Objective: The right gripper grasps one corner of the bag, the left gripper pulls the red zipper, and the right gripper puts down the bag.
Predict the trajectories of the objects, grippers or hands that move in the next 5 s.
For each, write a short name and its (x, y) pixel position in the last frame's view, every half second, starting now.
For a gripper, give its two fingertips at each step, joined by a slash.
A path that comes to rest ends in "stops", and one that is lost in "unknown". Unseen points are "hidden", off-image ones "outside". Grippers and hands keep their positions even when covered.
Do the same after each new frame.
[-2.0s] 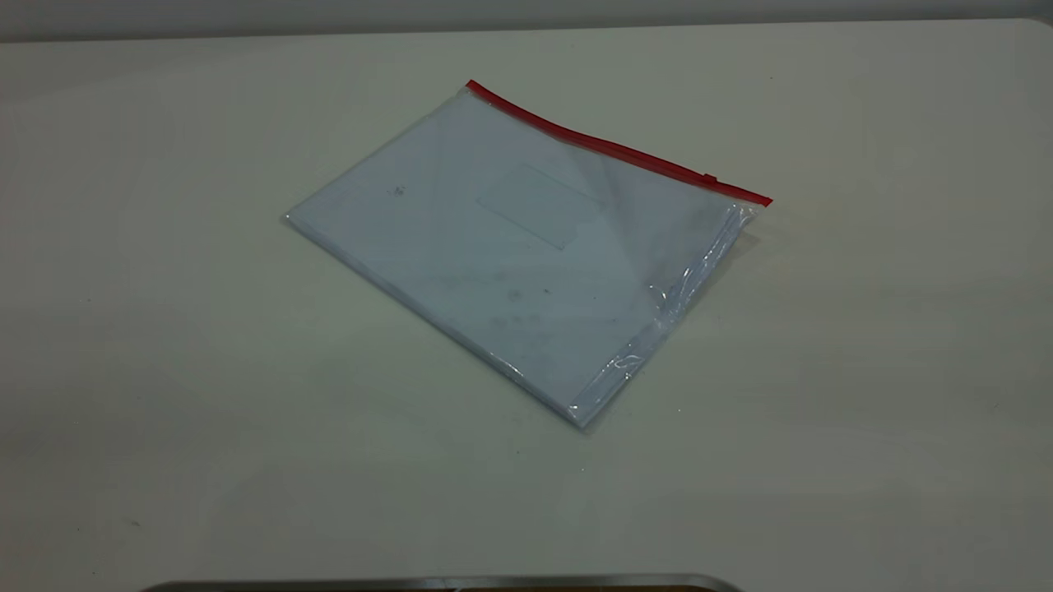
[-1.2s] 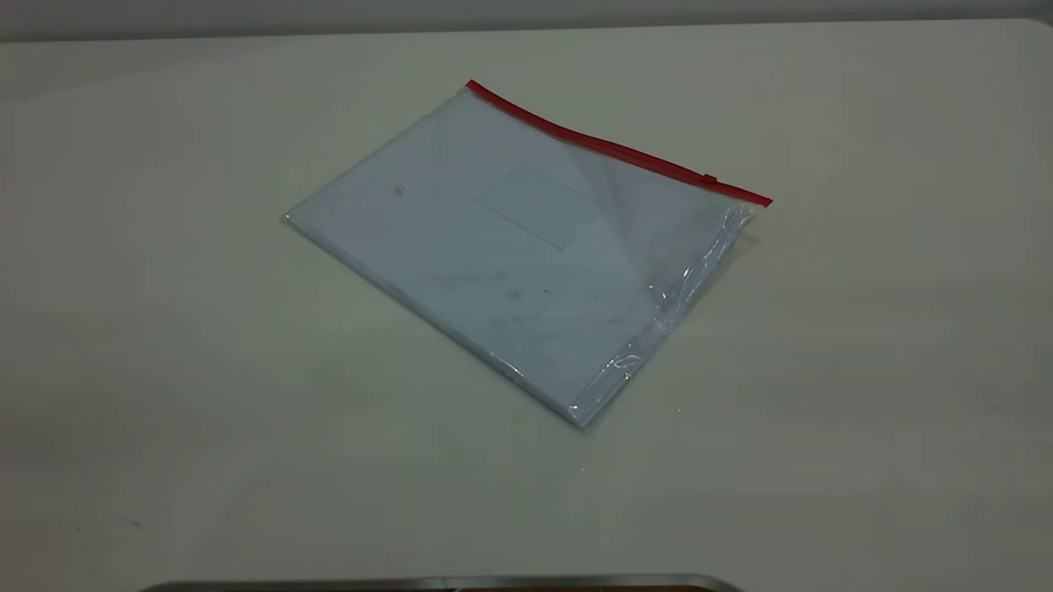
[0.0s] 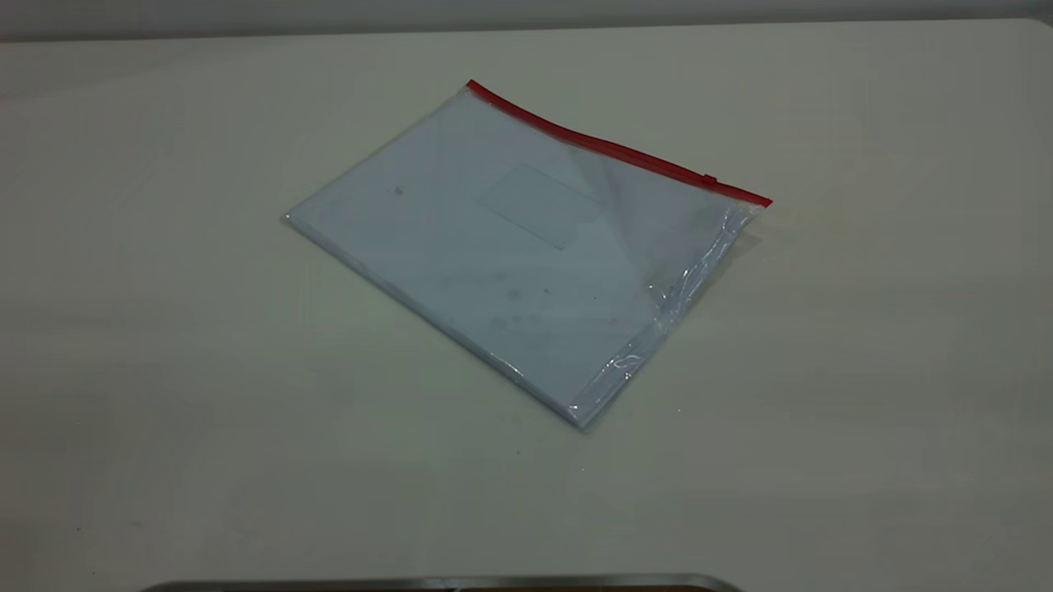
clear plastic bag with red zipper: (530, 240) (530, 240) (530, 240) (530, 240) (530, 240) (530, 240) (527, 242) (500, 262) (419, 317) (363, 307) (344, 305)
robot's left gripper: outside outside outside outside outside outside outside outside (410, 53)/(430, 83) (455, 82)/(469, 121) (473, 111)/(489, 147)
robot's right gripper: outside outside outside (863, 114)/(915, 137) (778, 195)/(816, 213) (742, 214)/(772, 227) (686, 225)/(711, 231) (662, 215)/(663, 215) (571, 219)/(572, 218) (508, 180)/(509, 178) (486, 174)/(486, 172)

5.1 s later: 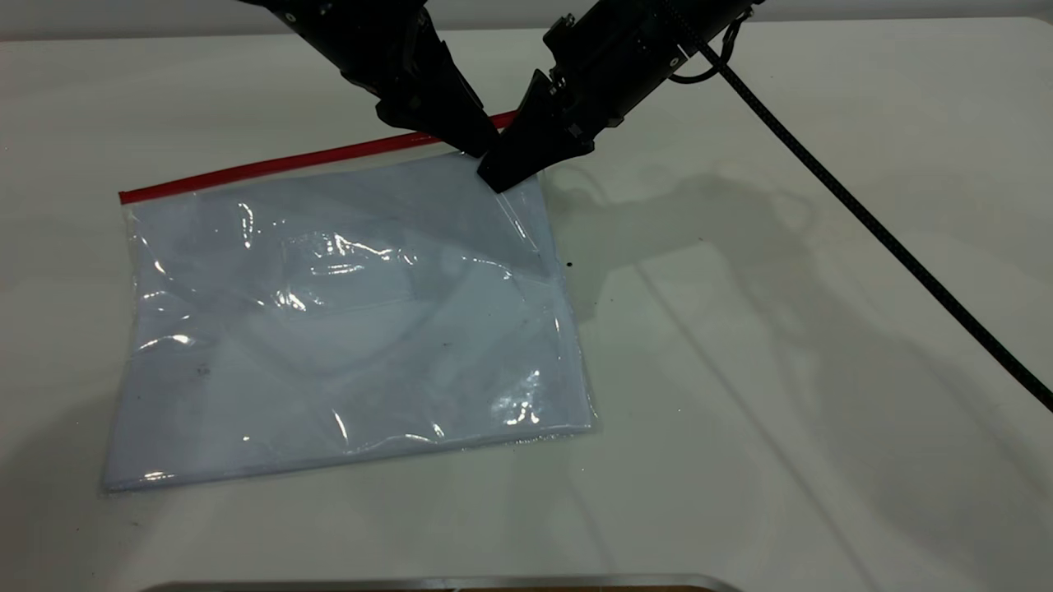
clear plastic bag with red zipper: (339, 304) (345, 301) (375, 295) (480, 275) (584, 255) (573, 307) stops
robot's left gripper: (477, 110)/(492, 143) (487, 126)/(490, 134) (487, 125)/(488, 127) (468, 131)/(469, 133) (391, 171)/(392, 174) (365, 152)/(377, 170) outside outside outside outside outside
robot's right gripper: (486, 175)/(486, 173) (485, 173)/(486, 171) (518, 151)/(519, 150) (665, 112)/(666, 112) (733, 101)/(736, 102) (749, 76)/(773, 76) outside outside outside outside outside

